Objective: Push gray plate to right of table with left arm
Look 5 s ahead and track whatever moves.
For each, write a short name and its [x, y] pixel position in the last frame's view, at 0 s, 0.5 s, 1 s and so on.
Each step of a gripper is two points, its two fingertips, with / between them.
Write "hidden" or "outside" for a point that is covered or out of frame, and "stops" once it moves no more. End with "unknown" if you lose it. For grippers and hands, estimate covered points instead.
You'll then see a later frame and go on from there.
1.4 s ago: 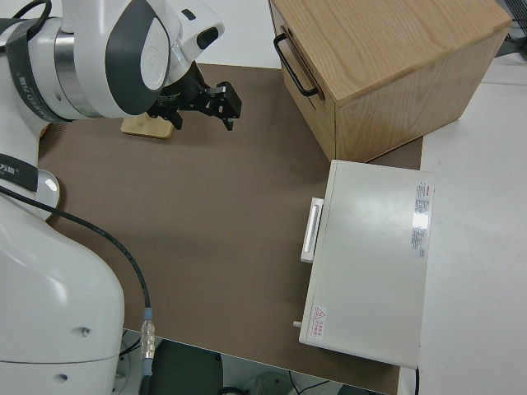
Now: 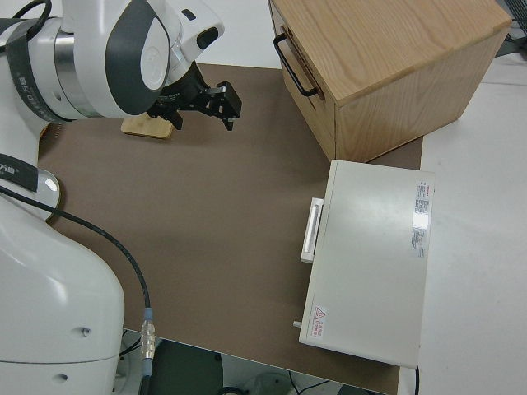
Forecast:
gray plate: [34, 196] [34, 196] [34, 196] [34, 196] [34, 196] [35, 196] [41, 198] [55, 201] [78, 204] [113, 209] [140, 216]
left gripper: outside outside outside [13, 196]/[8, 203] [14, 197]/[10, 203] [14, 198]/[11, 203] [20, 199]/[17, 203] [34, 201]/[31, 205] [56, 205]/[53, 209] [90, 213]/[87, 216] [116, 220]/[113, 224]

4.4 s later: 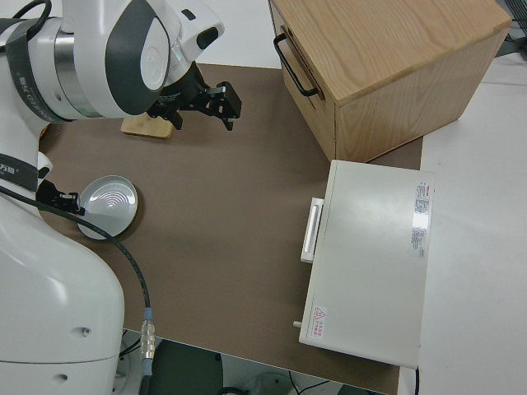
gray plate: [108, 207] [135, 214] [152, 219] [164, 222] [173, 225] stops
left gripper: [85, 211]/[82, 215] [111, 219]/[108, 223] [127, 225]/[124, 228] [139, 229]/[136, 233] [149, 233]/[143, 237] [154, 232]/[140, 239] [156, 226]/[129, 237] [127, 202]/[97, 210] [87, 190]/[61, 196] [45, 180]/[24, 187] [20, 174]/[2, 181]

